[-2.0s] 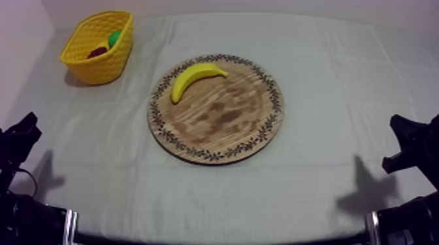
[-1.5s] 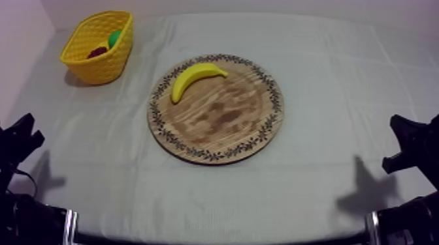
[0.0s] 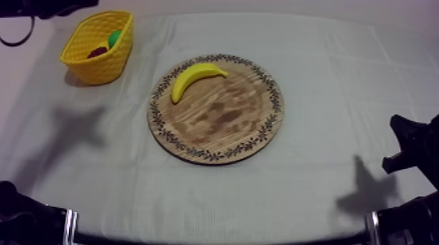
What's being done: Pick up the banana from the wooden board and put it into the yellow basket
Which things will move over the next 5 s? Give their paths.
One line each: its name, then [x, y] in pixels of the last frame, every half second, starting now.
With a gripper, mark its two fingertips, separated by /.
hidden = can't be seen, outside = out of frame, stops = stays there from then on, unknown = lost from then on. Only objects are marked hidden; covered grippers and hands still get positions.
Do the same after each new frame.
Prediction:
robot's left gripper: [90, 6]/[90, 6] [125, 34]/[125, 34] [154, 47]/[154, 47] [166, 57]/[166, 57] [150, 58]/[173, 75] [152, 65]/[177, 84] [166, 77]/[189, 95] [174, 72]/[195, 87] [176, 68]/[196, 81] [173, 71]/[193, 84] [177, 74]/[192, 84]

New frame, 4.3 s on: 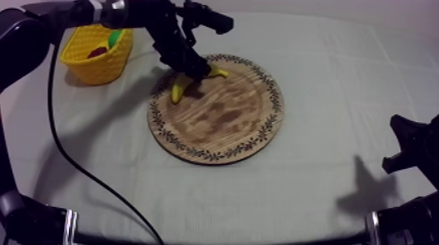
yellow banana: [195, 75] [195, 75] [196, 72] [193, 65] [168, 44] [114, 30] [87, 22] [89, 33] [91, 42] [92, 46] [93, 47]
robot's left gripper: [174, 70]/[194, 83] [174, 72]/[193, 84] [179, 75]/[190, 82] [178, 70]/[189, 77] [151, 52]/[165, 57] [93, 43]/[107, 44] [70, 32]/[83, 30] [76, 43]/[88, 41] [75, 43]/[92, 41] [72, 34]/[92, 32] [67, 47]/[70, 47]

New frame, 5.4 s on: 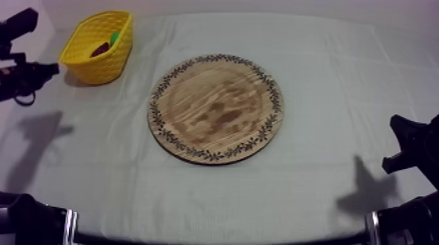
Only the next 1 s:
robot's left gripper: [47, 78]/[47, 78] [35, 116]/[35, 116] [30, 125]/[30, 125]

